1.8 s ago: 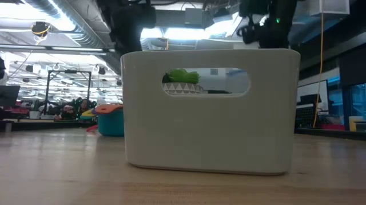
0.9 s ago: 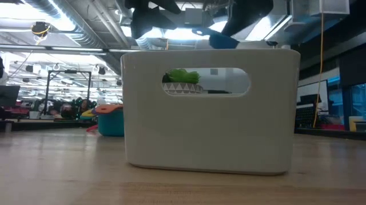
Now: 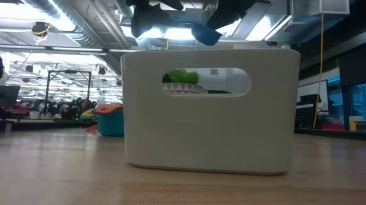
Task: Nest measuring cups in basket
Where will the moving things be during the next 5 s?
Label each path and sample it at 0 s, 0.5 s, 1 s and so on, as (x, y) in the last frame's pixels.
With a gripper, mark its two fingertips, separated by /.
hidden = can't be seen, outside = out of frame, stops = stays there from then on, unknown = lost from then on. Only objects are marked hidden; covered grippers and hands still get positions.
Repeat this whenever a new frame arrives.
blue measuring cup: (201, 32) (200, 29) (198, 25) (197, 22) (176, 16) (156, 9) (125, 19) (108, 45) (109, 66) (109, 86) (111, 93)
robot's left gripper: (178, 23)/(182, 9) (179, 19)/(181, 10) (179, 16)/(179, 15) (180, 15)/(180, 15) (177, 19)/(177, 19) outside (95, 8)/(95, 8) (86, 45)/(86, 45) (95, 68)/(95, 68) (98, 81)/(98, 80) (105, 84)/(105, 84)
robot's right gripper: (203, 33)/(203, 34) (199, 29)/(199, 29) (198, 28)/(198, 28) (198, 26)/(198, 28) (213, 5)/(213, 9) outside outside/(264, 2) (256, 38)/(254, 41) (254, 45)/(252, 48) stops

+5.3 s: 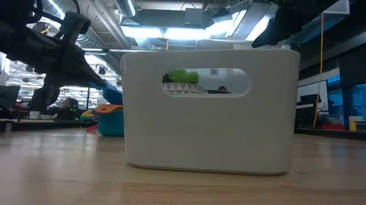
blue measuring cup: (112, 95) (113, 99) (113, 101) (113, 105) (112, 107) stops
robot's left gripper: (106, 86)/(106, 86) (104, 89)/(105, 86) (104, 96)/(110, 85) (97, 103)/(103, 90) (93, 89)/(99, 75) (124, 26)/(123, 10) (144, 28)/(147, 18) (147, 49)/(150, 43) (141, 83)/(143, 82) (130, 114)/(129, 114) (125, 118)/(125, 119)
robot's right gripper: (254, 45)/(252, 48) (254, 45)/(252, 48) (254, 45)/(252, 48) (254, 45)/(252, 48) (254, 46)/(252, 48) (264, 50)/(259, 54) (273, 49)/(265, 55) (281, 44)/(272, 53) (281, 44)/(271, 53) stops

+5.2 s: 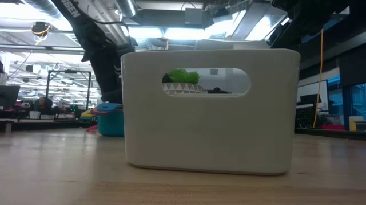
red measuring cup: (108, 126) (108, 126) (110, 121) (113, 94) (106, 66) (104, 59) (110, 75) (111, 90) (110, 97) (109, 101) (109, 106)
robot's left gripper: (124, 121)/(124, 123) (122, 125)/(122, 126) (123, 121)/(123, 121) (114, 92)/(114, 92) (110, 70)/(110, 70) (104, 63)/(104, 63) (107, 81)/(108, 81) (108, 94)/(109, 94) (106, 99)/(108, 99) (103, 100)/(112, 97) (103, 99)/(111, 96)

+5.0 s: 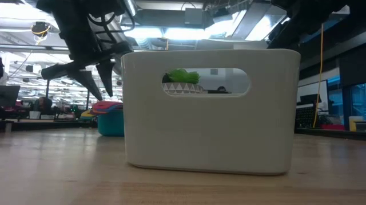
robot's left gripper: (103, 99)/(111, 96) (121, 85)/(127, 82) (133, 73)/(138, 69) stops
robot's right gripper: (277, 43)/(268, 52) (288, 31)/(281, 47) outside outside outside outside outside outside outside outside outside

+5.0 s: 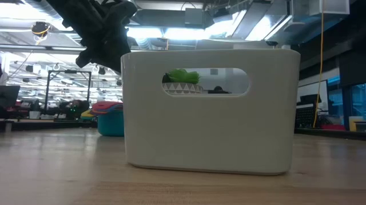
green measuring cup: hidden (320, 27) (236, 48) (223, 49) (209, 49) (196, 49) (191, 50) (187, 51) stops
robot's left gripper: (132, 73)/(137, 69) (133, 73)/(137, 69) (141, 66)/(145, 60) (162, 36)/(165, 27) (170, 19)/(173, 9) (170, 22)/(173, 12) (171, 32)/(174, 24) (173, 44)/(177, 37) (175, 41)/(175, 40) stops
robot's right gripper: outside (299, 50)/(299, 50) (232, 49)/(232, 49) (227, 50)/(226, 50) (214, 46)/(214, 46) (203, 56)/(203, 56) (193, 58)/(193, 58) stops

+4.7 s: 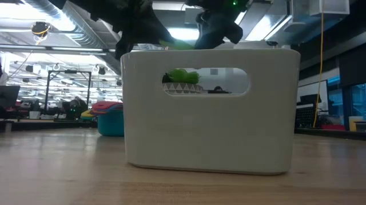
green measuring cup: (185, 52) (185, 53) (185, 53) (185, 53) (185, 53) (181, 53) (167, 46) (153, 39) (140, 43) (128, 63) (116, 83)
robot's left gripper: (175, 41)/(175, 40) (175, 41)/(175, 41) (174, 42)/(174, 42) (173, 44)/(173, 44) (173, 45)/(173, 45) (172, 46)/(172, 46) (172, 43)/(172, 43) (149, 12)/(149, 12) (116, 31)/(116, 31) (111, 56)/(111, 56) (104, 71)/(104, 71)
robot's right gripper: (192, 59)/(192, 58) (192, 59)/(192, 58) (192, 59)/(192, 59) (195, 58)/(195, 58) (197, 57)/(197, 57) (197, 60)/(197, 60) (204, 48)/(203, 47) (245, 23)/(243, 24) (262, 48)/(259, 49) (261, 53)/(258, 53) (260, 53)/(258, 53)

